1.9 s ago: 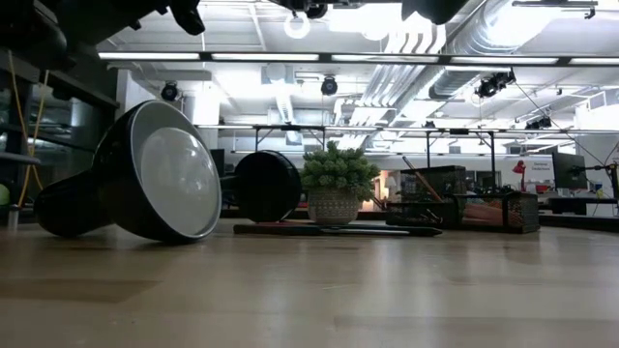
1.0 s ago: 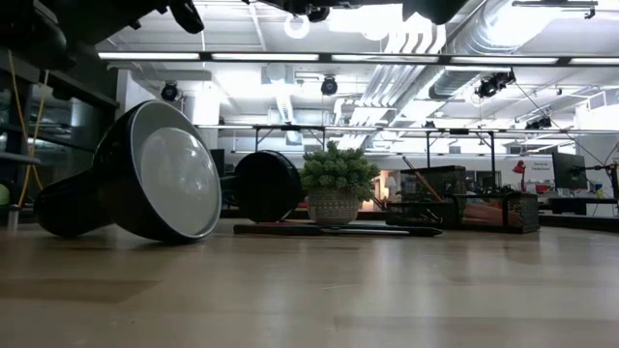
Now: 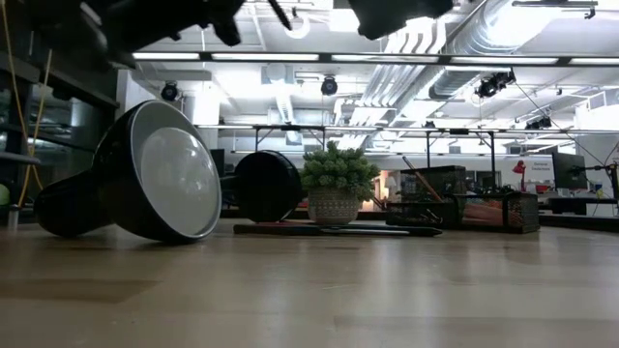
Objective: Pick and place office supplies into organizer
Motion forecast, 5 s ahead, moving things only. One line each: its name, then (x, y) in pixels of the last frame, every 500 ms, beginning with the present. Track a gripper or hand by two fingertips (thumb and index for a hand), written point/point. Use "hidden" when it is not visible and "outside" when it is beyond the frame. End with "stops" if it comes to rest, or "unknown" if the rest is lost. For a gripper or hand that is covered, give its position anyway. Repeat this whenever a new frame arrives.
dark grey pen: (273, 4) (331, 10) (346, 8) (344, 8) (340, 5) (340, 9) (341, 9) (342, 5) (342, 5) (343, 7) (355, 18)
robot's right gripper: (361, 29)/(384, 22) (382, 2)/(404, 1) (373, 7)/(390, 10) outside outside outside/(362, 6) outside/(345, 2) outside outside/(323, 5) (322, 9)/(322, 11) (336, 25)/(337, 26)

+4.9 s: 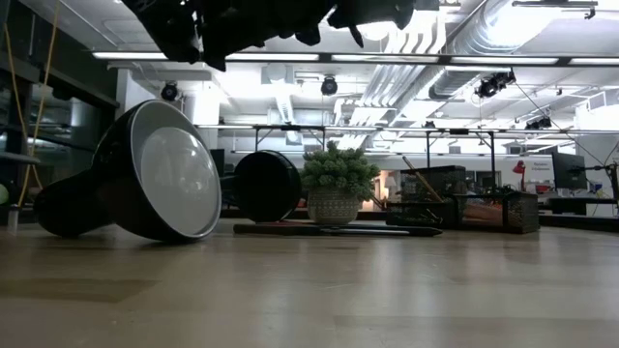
dark grey pen: (346, 15) (392, 32) (414, 74) (431, 111) (434, 138) (427, 162) (422, 181) stops
robot's left gripper: outside (342, 35)/(335, 25) (333, 59)/(323, 47) (323, 68)/(312, 56) (328, 32)/(312, 17) (328, 38)/(314, 23) (329, 42)/(315, 28) (321, 72)/(308, 58) (261, 64)/(246, 50) (242, 91)/(228, 79) (242, 91)/(228, 79)
robot's right gripper: (329, 21)/(330, 22) (386, 55)/(388, 55) (415, 91)/(417, 91) (424, 126)/(426, 126) (426, 148)/(427, 148) (417, 161)/(421, 163) (413, 150)/(420, 153) (397, 114)/(399, 117) (426, 130)/(428, 135) (403, 163)/(405, 167) (404, 205)/(407, 206)

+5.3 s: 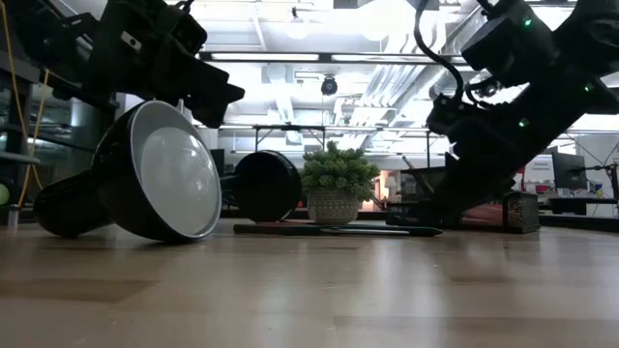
black pen: (382, 231) (384, 231) (385, 231) (386, 231) (387, 231) (387, 231) (387, 231) (387, 231) (387, 231) (393, 228) (387, 139)
robot's right gripper: (419, 221)/(421, 222) (429, 230)/(431, 231) (431, 233)/(433, 234) (429, 230)/(431, 231) (452, 226)/(454, 227) (446, 209)/(447, 211) (432, 203)/(433, 205) (414, 230)/(416, 230) (417, 244)/(418, 244) (418, 236)/(418, 236) (415, 164)/(415, 164)

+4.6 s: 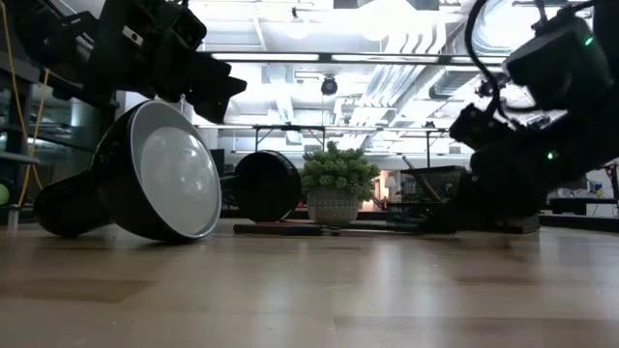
black pen: (395, 227) (385, 117) (379, 50) hidden hidden hidden hidden (254, 0) (256, 0) (269, 3) (332, 23)
robot's left gripper: (244, 84)/(230, 71) (246, 77)/(232, 64) (250, 7)/outside outside outside outside outside outside outside outside (354, 1)/(354, 0)
robot's right gripper: (419, 230)/(420, 230) (412, 136)/(413, 137) (397, 20)/(397, 22) outside outside outside outside outside outside outside outside

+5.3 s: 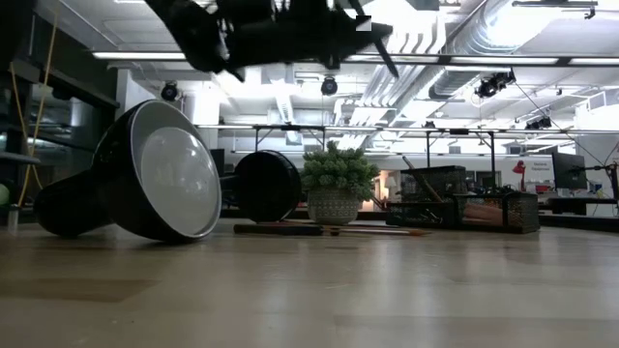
black pen: (375, 40) (394, 79) hidden hidden hidden hidden hidden hidden hidden hidden (409, 184)
human hand: outside outside outside outside (387, 0)/(503, 0) (430, 0)/(554, 0) (503, 0)/(614, 0) (519, 0)/(614, 0) outside outside outside
robot's left gripper: (392, 30)/(392, 28) (412, 81)/(413, 80) (423, 74)/(424, 73) (398, 103)/(399, 102) (415, 112)/(415, 111) (422, 125)/(422, 125) (424, 131)/(424, 131) (423, 133)/(424, 132) (423, 134)/(425, 132) (403, 132)/(403, 130) (354, 115)/(353, 113)

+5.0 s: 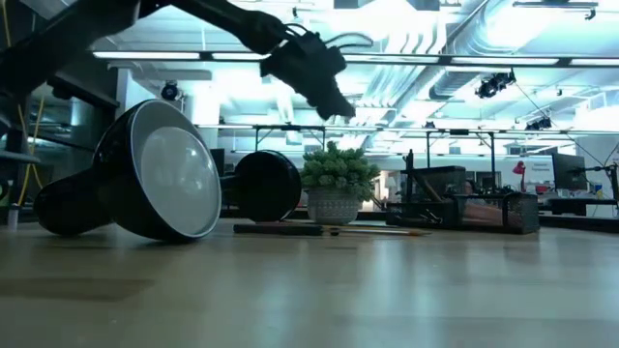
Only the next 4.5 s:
robot's left gripper: (354, 115)/(353, 113) (327, 110)/(327, 110) (271, 140)/(271, 140) (220, 85)/(219, 85) (201, 103)/(201, 103) (213, 87)/(213, 87) (220, 91)/(220, 91) stops
robot's right gripper: outside outside outside (416, 105)/(423, 101) (452, 181)/(457, 178) (446, 187)/(449, 189) (442, 189)/(445, 191) (449, 204)/(452, 207) (453, 217)/(456, 219) (446, 208)/(448, 209)

